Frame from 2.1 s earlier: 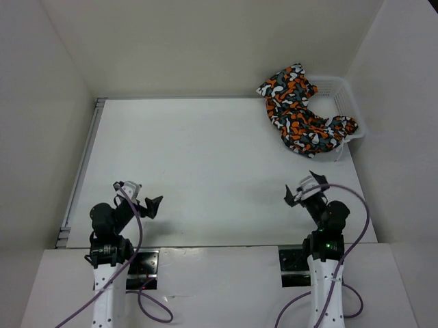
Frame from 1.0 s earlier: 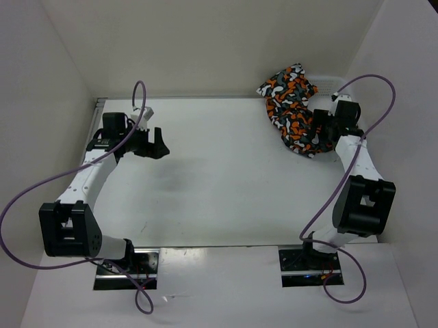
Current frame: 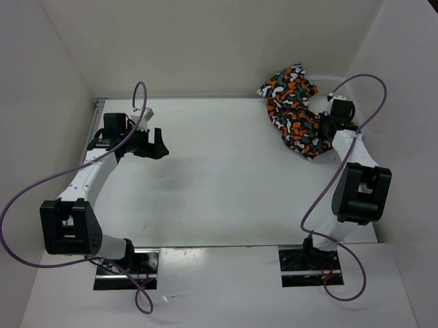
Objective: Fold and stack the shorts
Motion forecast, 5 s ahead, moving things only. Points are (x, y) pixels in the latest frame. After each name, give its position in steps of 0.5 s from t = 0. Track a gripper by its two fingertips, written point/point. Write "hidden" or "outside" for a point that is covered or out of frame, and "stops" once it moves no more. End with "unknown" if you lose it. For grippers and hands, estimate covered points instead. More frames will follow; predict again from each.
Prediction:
orange camouflage shorts: (301, 116) (262, 118) (218, 121) (189, 149) (185, 170) (184, 170) (184, 168) (191, 141) (202, 74) (216, 155) (214, 170)
robot's left gripper: (151, 148)/(168, 152) (149, 137)/(167, 141) (136, 122)/(157, 128) (123, 132)/(146, 135) (129, 183)/(151, 183) (123, 206)/(145, 207) (137, 212)/(141, 213) (142, 160)/(142, 160) (122, 81)/(122, 81) (147, 196)/(147, 196) (132, 201)/(151, 206)
robot's right gripper: (323, 133)/(323, 133) (334, 69)/(334, 69) outside (252, 86)/(270, 81) (248, 167)/(262, 161) (233, 183)/(245, 173) (237, 181)/(245, 175) (237, 126)/(237, 126) (268, 74)/(268, 74) (269, 184)/(269, 184) (277, 204)/(280, 186)

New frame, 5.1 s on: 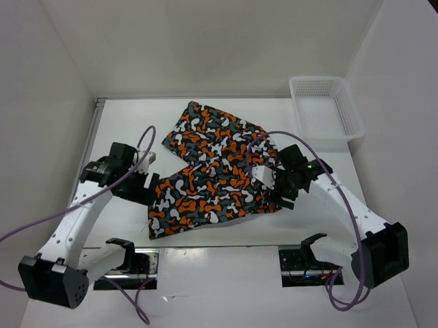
orange camouflage shorts: (214, 173) (214, 173) (212, 163) (210, 160) (211, 166) (211, 167) (211, 167) (211, 167) (211, 168) (209, 169) (206, 170)
robot's left gripper: (132, 196)/(153, 203) (143, 179)/(163, 185) (159, 183)/(159, 183) (160, 172)/(163, 173) (154, 186)/(165, 188) (153, 185)/(166, 187) (155, 181)/(164, 182) (154, 181)/(164, 184) (161, 184)/(161, 184) (141, 163)/(143, 163) (133, 150)/(140, 150)
robot's right gripper: (280, 205)/(283, 187) (269, 193)/(273, 178) (276, 209)/(276, 209) (271, 205)/(271, 205) (271, 205)/(271, 205) (272, 208)/(272, 208) (272, 208)/(272, 208) (272, 208)/(272, 208) (272, 208)/(272, 208) (268, 205)/(268, 205) (268, 213)/(267, 197)

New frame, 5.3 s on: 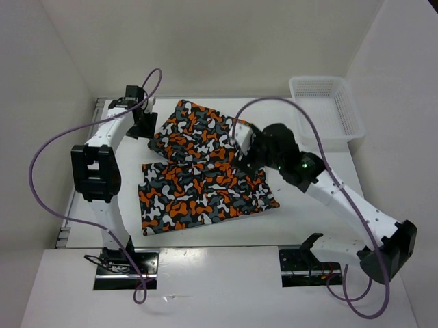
orange camouflage shorts: (205, 170) (205, 170) (205, 172) (203, 176) (200, 179) (196, 181) (195, 182) (195, 180) (199, 172) (212, 138) (222, 171)
robot's left gripper: (138, 139)/(151, 140) (152, 144)/(164, 144) (151, 154)/(151, 154) (144, 124)/(158, 125) (163, 114)/(177, 116) (181, 115)/(184, 116) (167, 112)/(182, 115) (162, 115)/(174, 117) (167, 103)/(167, 103) (159, 78)/(159, 78) (165, 147)/(165, 147)
robot's right gripper: (236, 163)/(246, 142) (260, 139)/(272, 136) (260, 148)/(272, 147) (265, 145)/(265, 145) (260, 148)/(260, 148) (251, 152)/(251, 152) (254, 152)/(254, 152) (255, 153)/(255, 153) (264, 137)/(264, 137) (278, 108)/(278, 108) (278, 147)/(278, 147)

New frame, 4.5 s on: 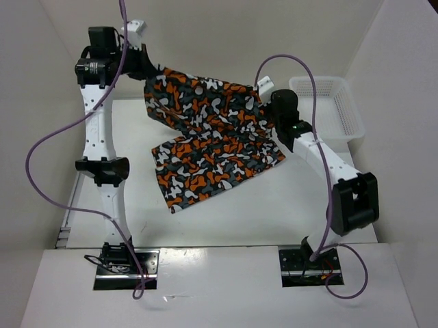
orange camouflage shorts: (211, 135) (222, 169) (220, 188) (219, 197) (219, 197) (215, 179) (211, 156) (210, 155) (210, 155) (209, 157) (208, 159)
robot's left gripper: (158, 72)/(158, 72) (167, 149)/(167, 149) (172, 204)/(172, 204) (167, 215)/(180, 226) (186, 193)/(199, 202) (174, 155)/(188, 161) (167, 135)/(183, 138) (135, 154)/(152, 152) (144, 166)/(152, 165) (149, 170)/(149, 170) (146, 163)/(146, 163)
robot's right gripper: (277, 106)/(277, 106) (278, 145)/(278, 145) (284, 167)/(284, 167) (290, 190)/(294, 167) (264, 178)/(264, 178) (251, 180)/(251, 180) (231, 129)/(233, 128) (242, 162)/(254, 160) (245, 183)/(259, 183) (242, 192)/(255, 196) (251, 192)/(251, 192)

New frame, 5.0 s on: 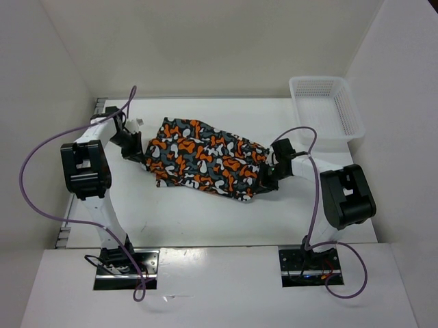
orange camouflage shorts: (208, 159) (213, 154) (221, 154) (225, 160) (228, 168) (227, 169) (227, 169) (221, 167) (219, 167) stops
robot's left gripper: (146, 163)/(146, 163) (146, 129)/(146, 129) (180, 165)/(180, 165) (172, 172)/(172, 172) (176, 200)/(176, 200) (161, 179)/(174, 177) (167, 150)/(180, 151) (166, 144)/(166, 144) (160, 130)/(169, 132) (170, 174)/(177, 175) (165, 185)/(173, 186)
robot's right gripper: (251, 192)/(251, 192) (249, 143)/(249, 143) (274, 151)/(274, 151) (285, 150)/(285, 150) (289, 178)/(292, 177) (296, 150)/(314, 141) (263, 160)/(265, 158) (267, 175)/(267, 175) (260, 129)/(263, 128) (261, 142)/(261, 142) (270, 142)/(270, 142)

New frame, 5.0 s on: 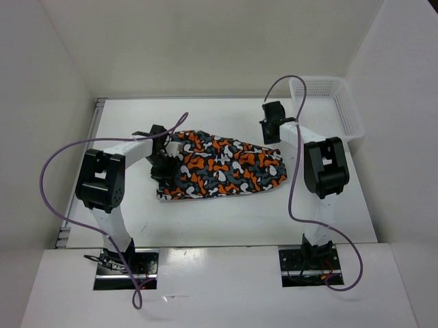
orange camouflage shorts: (218, 167) (218, 167) (218, 166) (215, 165) (211, 165) (210, 165) (214, 163) (228, 153) (238, 143) (230, 141) (220, 141)
robot's left gripper: (165, 185)/(173, 186) (165, 185)/(172, 186) (164, 185)/(172, 187) (161, 185)/(169, 187) (160, 175)/(170, 177) (187, 147)/(197, 150) (201, 157)/(211, 161) (208, 153)/(218, 158) (196, 155)/(207, 158) (208, 155)/(208, 155) (202, 154)/(202, 154)
robot's right gripper: (270, 142)/(270, 142) (249, 144)/(249, 144) (256, 154)/(256, 154) (256, 142)/(256, 142) (264, 151)/(277, 149) (266, 170)/(273, 170) (270, 167)/(270, 167) (291, 134)/(291, 134) (289, 127)/(289, 127) (234, 127)/(234, 127) (205, 144)/(205, 144)

